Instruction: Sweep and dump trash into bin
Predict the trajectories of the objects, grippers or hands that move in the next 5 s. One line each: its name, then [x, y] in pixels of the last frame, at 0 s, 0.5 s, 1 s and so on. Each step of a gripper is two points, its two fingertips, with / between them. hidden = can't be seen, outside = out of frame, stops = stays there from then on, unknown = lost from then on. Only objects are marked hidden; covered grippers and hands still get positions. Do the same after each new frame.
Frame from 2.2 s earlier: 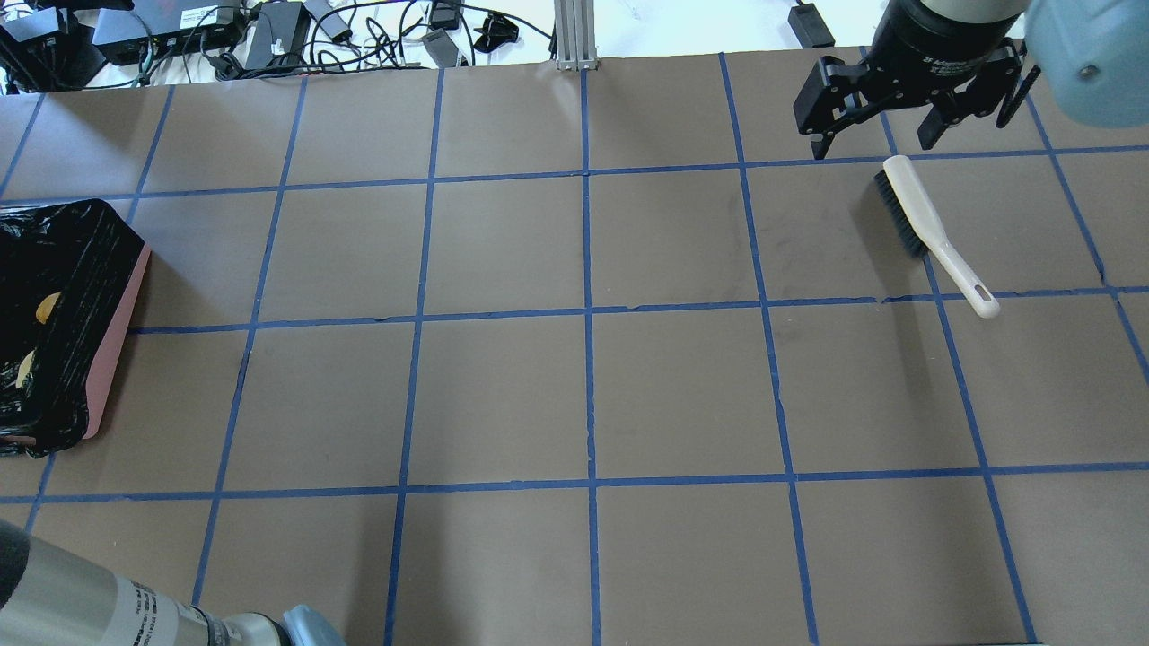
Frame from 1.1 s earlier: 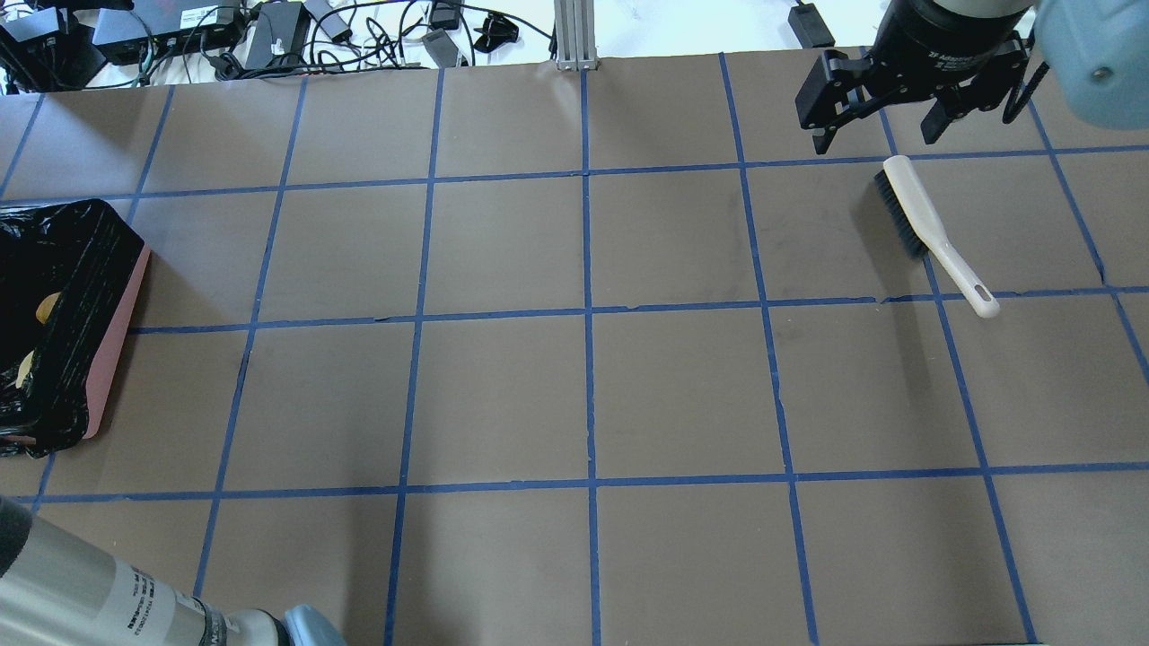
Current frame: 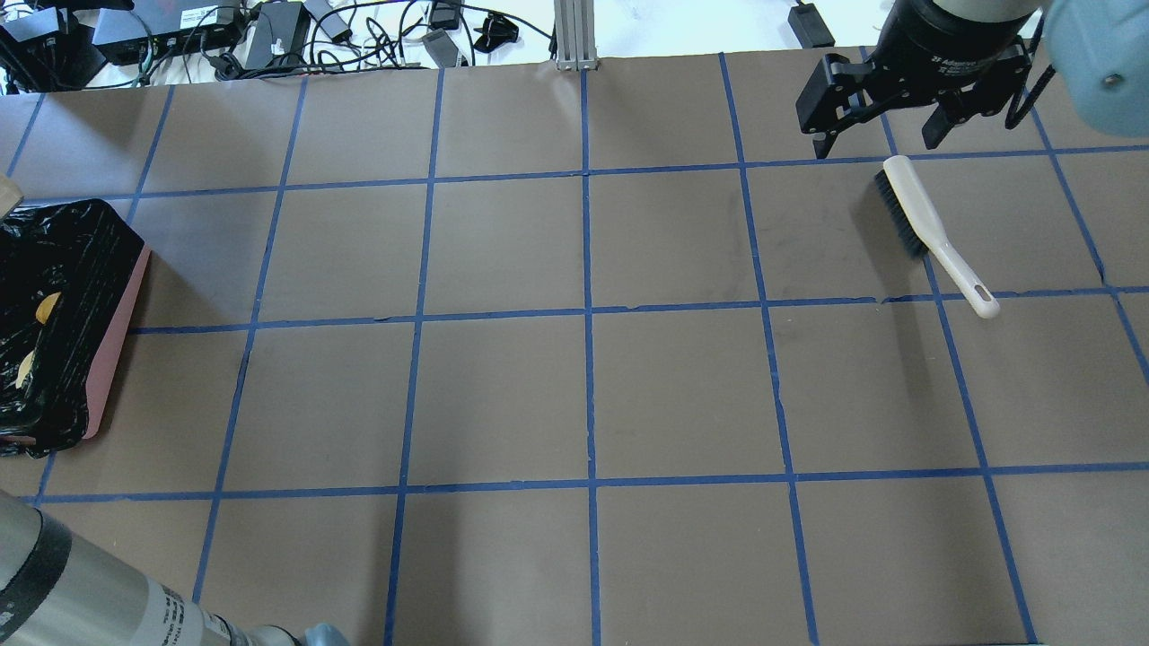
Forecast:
beige dustpan: [4, 194] [2, 183] [7, 199] [14, 220] [20, 240] [92, 239] [186, 215] [253, 202] [296, 204] [334, 212] [369, 224]
robot's left gripper: outside outside outside outside outside outside [73, 179]/[87, 160] [144, 189]/[153, 171] [199, 199]/[206, 183] [240, 188]/[245, 172] [276, 210]/[282, 195]
robot's right gripper: [822, 150]/[922, 141] [817, 157]/[915, 149] [812, 161]/[909, 153] [812, 158]/[908, 151] [810, 176]/[904, 168] [808, 181]/[902, 174] [810, 185]/[904, 177] [790, 202]/[881, 198] [802, 212]/[894, 205] [804, 213]/[897, 201] [782, 223]/[875, 207]

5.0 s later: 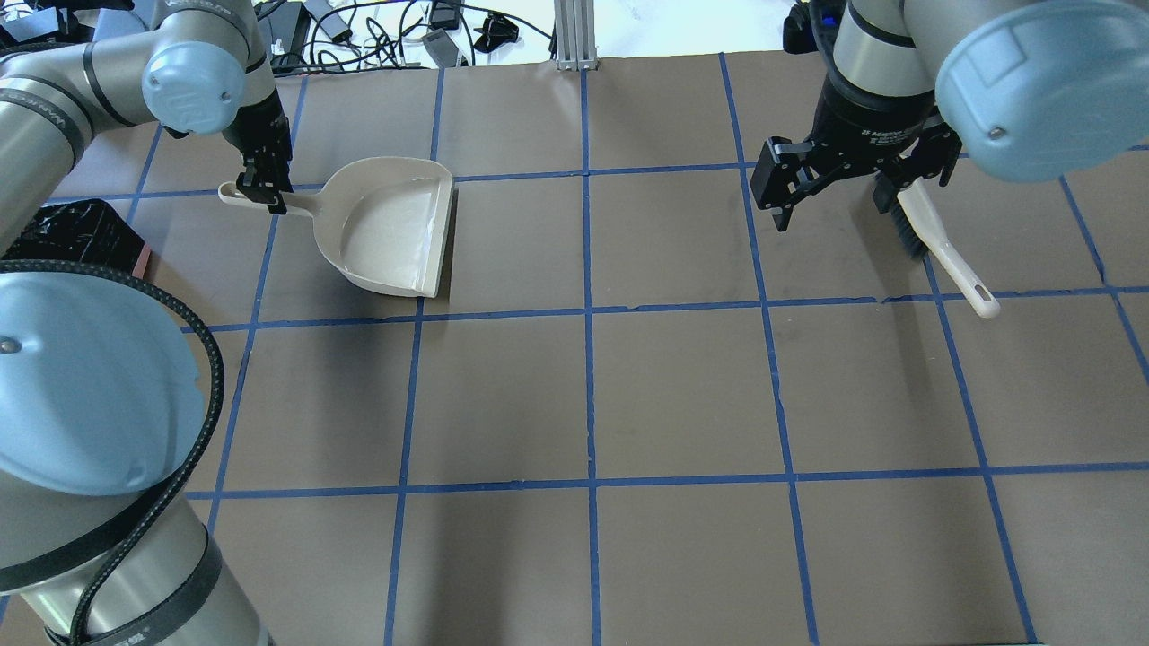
robot's left gripper: [277, 212]/[283, 197] [276, 222]/[282, 206] [275, 219]/[279, 203] [277, 228]/[281, 212] [266, 231]/[278, 187] [233, 206]/[247, 156] [141, 168]/[150, 110] [82, 146]/[105, 84] [70, 150]/[131, 94] [138, 175]/[216, 126] [204, 170]/[293, 144]
robot's right gripper: [782, 223]/[875, 207] [814, 209]/[906, 196] [817, 194]/[910, 188] [789, 200]/[878, 198] [783, 215]/[873, 208] stops

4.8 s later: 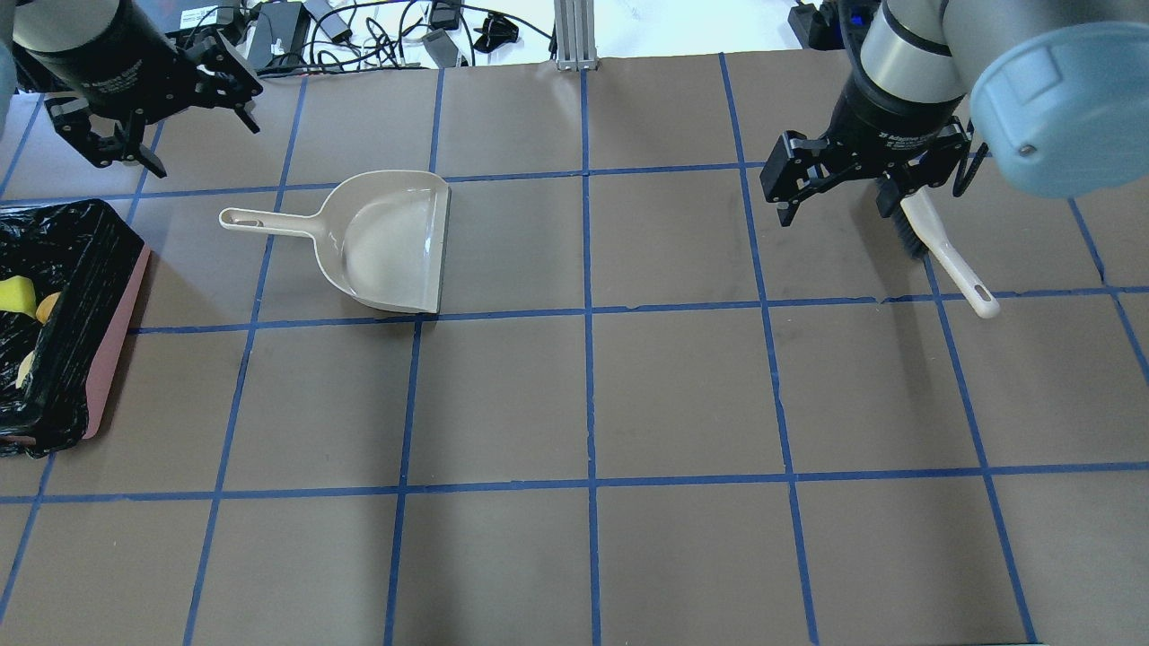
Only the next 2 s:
robot's left gripper: [169, 170]/[254, 131] [249, 182]/[335, 168] [280, 211]/[370, 219] [278, 256]/[367, 273] [266, 251]/[356, 266]

